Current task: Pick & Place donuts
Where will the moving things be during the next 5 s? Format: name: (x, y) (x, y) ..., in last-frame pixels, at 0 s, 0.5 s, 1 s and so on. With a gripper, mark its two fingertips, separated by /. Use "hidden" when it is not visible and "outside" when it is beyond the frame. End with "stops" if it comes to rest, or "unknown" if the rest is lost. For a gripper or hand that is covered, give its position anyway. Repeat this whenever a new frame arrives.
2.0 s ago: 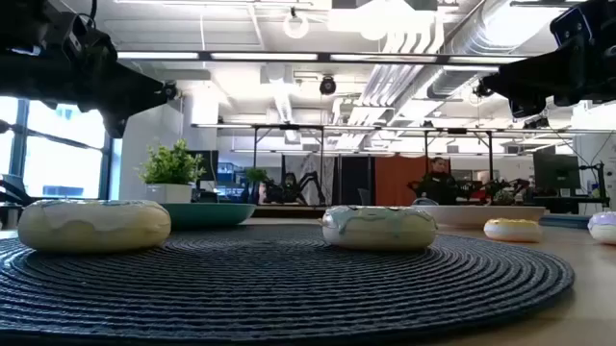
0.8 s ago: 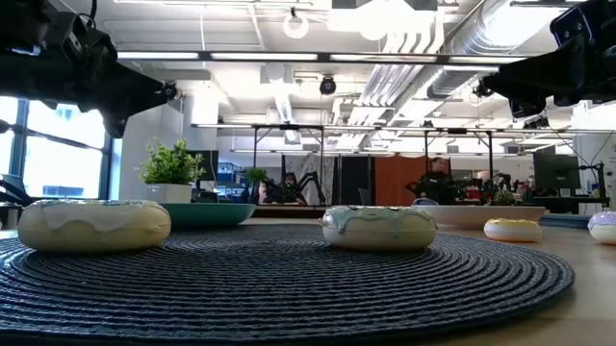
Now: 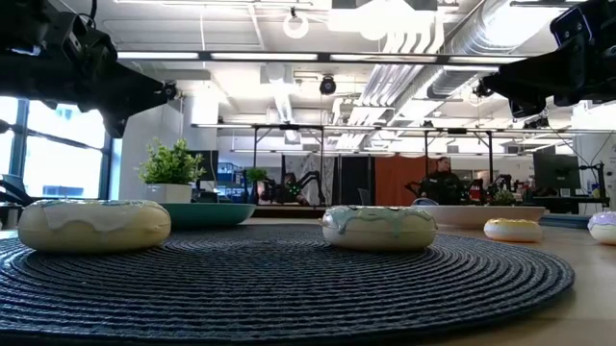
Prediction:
large white-iced donut: (94, 226) (94, 226) (94, 226) (94, 226) (94, 226) (94, 226) (94, 226) (93, 226) (91, 227) (160, 161) (183, 143)
robot's left gripper: (168, 98)/(163, 87) (168, 99)/(163, 87) (166, 97)/(162, 86) (162, 79)/(156, 62) (188, 39)/(185, 23) (223, 64)/(221, 46) (151, 98)/(149, 73) (126, 140)/(133, 108) (65, 231)/(76, 221) (132, 175)/(134, 174) (169, 117)/(172, 116)
robot's right gripper: (499, 74)/(484, 83) (499, 74)/(484, 84) (499, 74)/(484, 83) (499, 74)/(484, 83) (499, 67)/(484, 78) (474, 84)/(476, 91) (474, 85)/(474, 94) (478, 77)/(474, 86) (487, 68)/(478, 81) (486, 71)/(478, 81) (492, 56)/(482, 69)

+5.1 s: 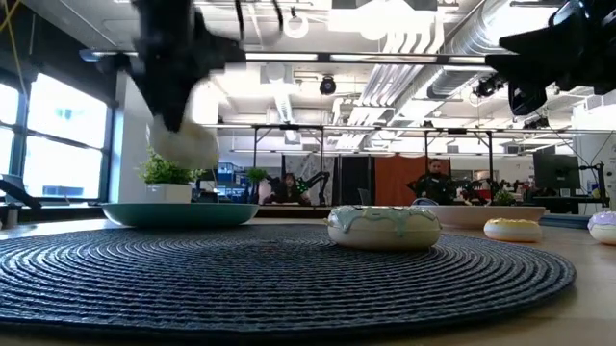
large white-iced donut: (185, 143) (214, 190) (204, 202) (199, 210) (199, 210) (199, 210) (199, 210) (199, 210) (199, 210) (196, 210) (193, 210)
large blue-iced donut: (384, 228) (384, 228) (384, 228) (384, 228) (384, 228) (381, 222) (378, 215) (383, 217) (395, 228) (368, 221) (342, 213)
round dark blue woven placemat: (265, 271) (265, 271) (265, 271) (265, 271) (265, 271) (263, 271) (261, 270) (264, 271) (271, 275) (253, 271) (235, 266)
robot's left gripper: (175, 137)/(177, 137) (192, 189)/(203, 190) (192, 166)/(208, 168) (243, 110)/(259, 108) (263, 85)/(280, 78) (274, 63)/(288, 54) (283, 57)/(297, 45) (284, 57)/(299, 43) (293, 50)/(308, 34) (300, 45)/(314, 29) (298, 30)/(310, 11)
robot's right gripper: (499, 46)/(486, 60) (507, 47)/(492, 63) (497, 52)/(482, 67) (462, 116)/(449, 127) (390, 146)/(379, 153) (366, 204)/(359, 207) (365, 222)/(363, 223) (381, 180)/(379, 181) (386, 195)/(376, 195) (387, 212)/(376, 215) (349, 191)/(349, 191)

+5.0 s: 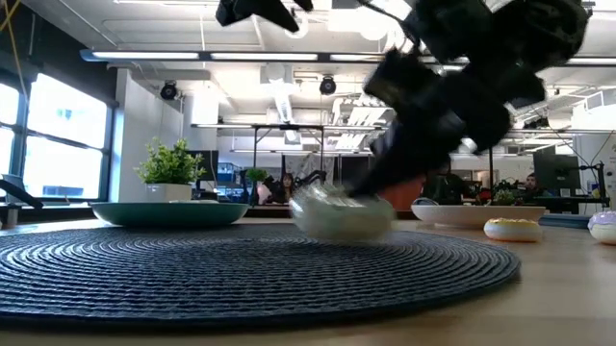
large blue-iced donut: (342, 213) (287, 207) (232, 200) (212, 197) stops
robot's left gripper: (298, 30)/(310, 11) outside outside outside outside outside outside outside outside outside outside
robot's right gripper: (349, 191)/(349, 191) (233, 119)/(234, 119) (223, 196)/(225, 195) (227, 188)/(232, 186) (253, 155)/(258, 152) (455, 120)/(443, 125) (610, 190)/(590, 193) outside/(597, 217) outside outside outside

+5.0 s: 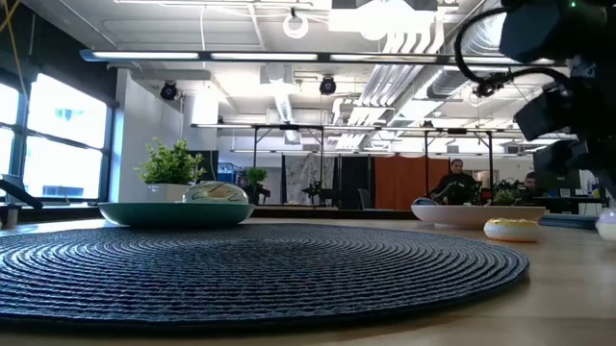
large purple-iced donut: (610, 225) (395, 78) (263, 122) (167, 171) (167, 177) (161, 198) (160, 203) stops
robot's left gripper: outside outside outside outside outside outside outside (121, 34)/(126, 15) (76, 113)/(76, 107) (96, 110)/(100, 100) (121, 104)/(127, 91)
robot's right gripper: outside (399, 86)/(399, 86) (274, 129)/(275, 130) (186, 162)/(189, 164) (182, 171)/(190, 171) (195, 154)/(203, 153) (300, 132)/(300, 131) (481, 129)/(467, 136) (537, 213)/(518, 215) (523, 232)/(506, 229) (508, 212)/(499, 211)

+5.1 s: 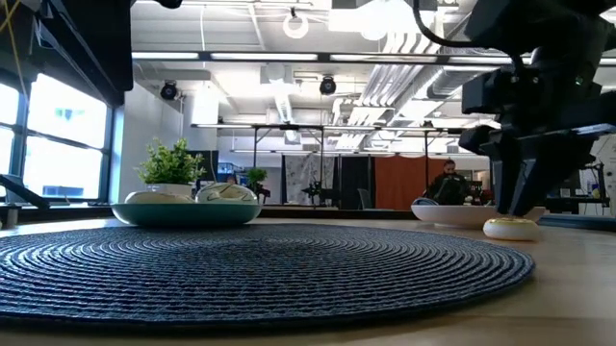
small yellow-iced donut: (511, 230) (501, 223) (479, 217) (456, 211) (447, 210) hidden hidden hidden hidden hidden hidden
small pink-iced donut: hidden hidden hidden hidden hidden hidden hidden hidden hidden (533, 171) (486, 190)
robot's left gripper: (123, 104)/(130, 91) (127, 104)/(134, 92) (142, 100)/(151, 87) (149, 95)/(154, 80) (150, 95)/(156, 80) (175, 89)/(185, 75) (212, 68)/(223, 50) (218, 64)/(230, 47) (219, 64)/(231, 47) (235, 52)/(248, 32) (248, 58)/(264, 43)
robot's right gripper: (516, 214)/(504, 213) (515, 231)/(499, 226) (427, 154)/(427, 151) (445, 199)/(446, 196) (452, 186)/(452, 182) (545, 158)/(526, 164) outside outside outside (487, 154)/(488, 154) (462, 189)/(463, 189)

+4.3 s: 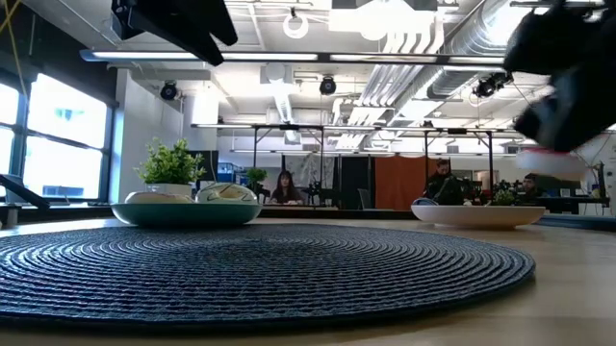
small pink-iced donut: (552, 163) (505, 183) (458, 202) hidden hidden hidden hidden hidden hidden hidden hidden
small green-iced donut: hidden hidden hidden hidden hidden hidden hidden hidden (572, 124) (502, 162) (479, 192)
robot's left gripper: (224, 61)/(236, 43) (246, 55)/(261, 38) (249, 63)/(265, 48) (247, 65)/(262, 49) (247, 65)/(262, 49) (249, 63)/(265, 48) (253, 60)/(269, 43) stops
robot's right gripper: (547, 167)/(545, 169) (468, 161)/(468, 161) (458, 201)/(458, 201) (447, 185)/(451, 186) (598, 73)/(575, 101) outside outside outside (572, 125)/(569, 126) (463, 156)/(464, 156) (494, 203)/(495, 203)

